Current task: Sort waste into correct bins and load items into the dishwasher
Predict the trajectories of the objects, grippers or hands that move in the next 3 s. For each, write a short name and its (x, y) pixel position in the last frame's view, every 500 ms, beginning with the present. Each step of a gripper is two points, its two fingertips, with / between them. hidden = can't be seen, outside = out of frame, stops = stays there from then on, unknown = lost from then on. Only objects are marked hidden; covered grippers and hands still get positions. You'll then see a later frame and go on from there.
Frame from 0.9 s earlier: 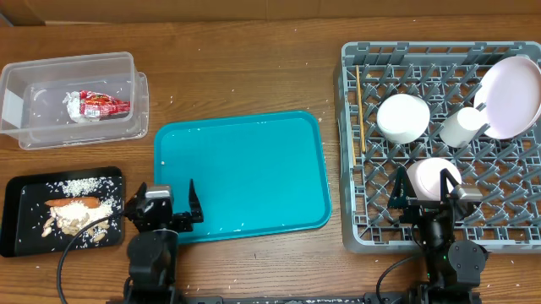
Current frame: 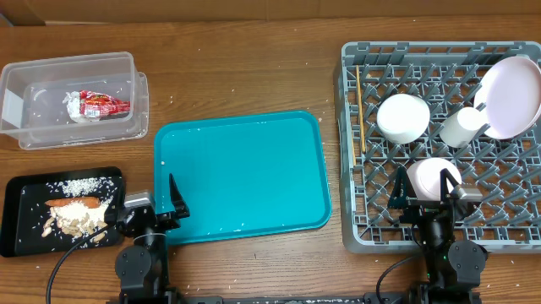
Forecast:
robot's left gripper: (123, 184)/(170, 175) (133, 181)/(180, 177) stops

